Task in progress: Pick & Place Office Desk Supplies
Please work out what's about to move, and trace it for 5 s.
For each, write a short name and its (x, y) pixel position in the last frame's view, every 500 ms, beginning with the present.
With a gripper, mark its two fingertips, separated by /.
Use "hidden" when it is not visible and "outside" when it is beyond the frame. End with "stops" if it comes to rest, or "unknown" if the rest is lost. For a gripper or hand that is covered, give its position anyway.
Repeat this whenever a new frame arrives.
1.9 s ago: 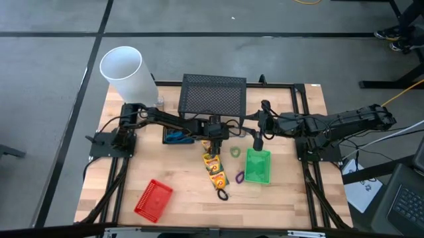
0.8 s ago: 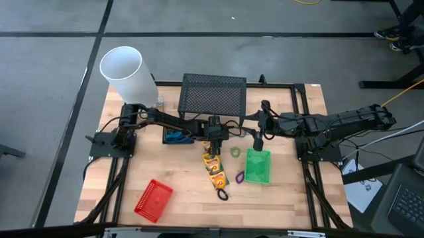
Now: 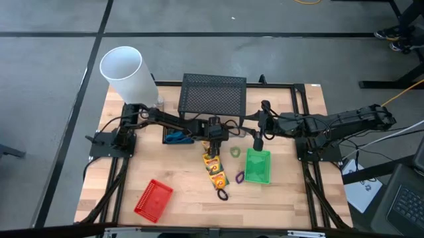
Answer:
robot's left gripper: (222, 134)/(222, 140) (220, 132)/(220, 138) (222, 141)/(222, 142) (220, 136)/(220, 136) (194, 126)/(194, 126) (179, 124)/(179, 124) (175, 132)/(175, 132) (173, 133)/(174, 134) (181, 132)/(182, 138) (185, 125)/(186, 131) (214, 125)/(215, 131)
robot's right gripper: (239, 127)/(241, 118) (239, 127)/(241, 118) (239, 127)/(241, 118) (239, 127)/(241, 119) (239, 127)/(241, 119) (239, 127)/(241, 119) (239, 127)/(241, 119) (239, 127)/(241, 118) (239, 127)/(241, 119) (239, 127)/(241, 119) (237, 132)/(238, 126)

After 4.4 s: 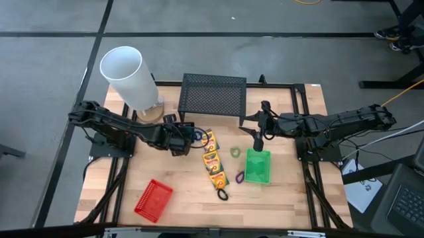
robot's left gripper: (182, 127)/(183, 133) (211, 126)/(212, 132) (216, 125)/(217, 130) (215, 126)/(216, 130) (215, 127)/(216, 131) (214, 127)/(215, 131) (215, 141)/(215, 145) (213, 145)/(213, 149) (207, 130)/(208, 133) (208, 133)/(209, 137) (203, 144)/(204, 147)
robot's right gripper: (239, 127)/(241, 119) (238, 131)/(239, 123) (235, 126)/(235, 125) (242, 122)/(243, 122) (243, 116)/(243, 116) (242, 117)/(242, 117) (236, 131)/(236, 131) (233, 134)/(233, 133) (227, 134)/(227, 133) (226, 135)/(226, 134) (224, 131)/(224, 131)

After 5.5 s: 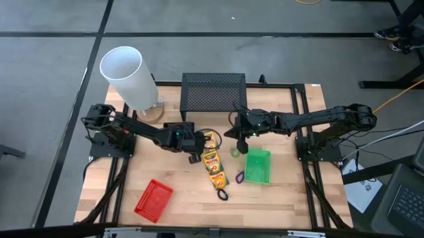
blue hair tie: hidden hidden hidden hidden hidden hidden (180, 186) (168, 192) hidden (162, 198) (162, 198)
robot's left gripper: (200, 140)/(201, 144) (200, 138)/(202, 146) (200, 136)/(202, 144) (199, 134)/(201, 143) (199, 139)/(200, 142) (201, 143)/(201, 143) (192, 176)/(192, 176) (166, 197)/(166, 197) (160, 189)/(160, 191) (164, 186)/(165, 192) (191, 170)/(189, 178)

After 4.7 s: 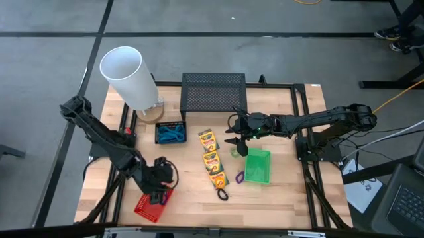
orange hair tie: (220, 183) hidden hidden hidden hidden hidden (219, 181) (198, 181) (175, 185) (167, 192) hidden
robot's left gripper: (174, 182)/(173, 189) (201, 169)/(198, 176) (217, 174)/(215, 179) (220, 181)/(216, 186) (219, 182)/(215, 186) (218, 184)/(215, 187) (214, 180)/(214, 181) (190, 183)/(190, 183) (170, 190)/(170, 190) (163, 198)/(162, 198) (164, 192)/(164, 194)

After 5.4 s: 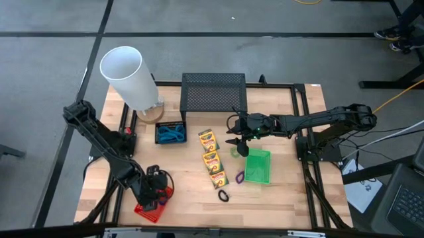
robot's left gripper: (164, 190)/(164, 196) (183, 180)/(182, 186) (203, 182)/(200, 188) (214, 186)/(210, 191) (217, 191)/(213, 197) (218, 195)/(214, 200) (220, 199)/(216, 204) (222, 196)/(218, 202) (223, 194)/(219, 199) (219, 196)/(219, 196) (194, 215)/(194, 215)
robot's right gripper: (225, 141)/(227, 133) (225, 141)/(226, 133) (225, 141)/(226, 133) (225, 141)/(226, 133) (229, 141)/(230, 133) (233, 146)/(232, 137) (249, 148)/(246, 138) (255, 148)/(252, 137) stops

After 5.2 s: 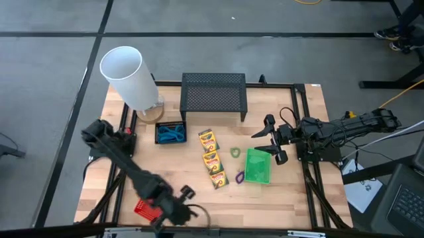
robot's left gripper: (182, 216)/(182, 216) (164, 201)/(164, 201) (157, 197)/(157, 198) (158, 195)/(158, 200) (163, 200)/(162, 208) (194, 174)/(192, 182) (212, 156)/(211, 164) (229, 157)/(227, 165) (239, 157)/(237, 164) (235, 148)/(234, 155) (232, 152)/(230, 158)

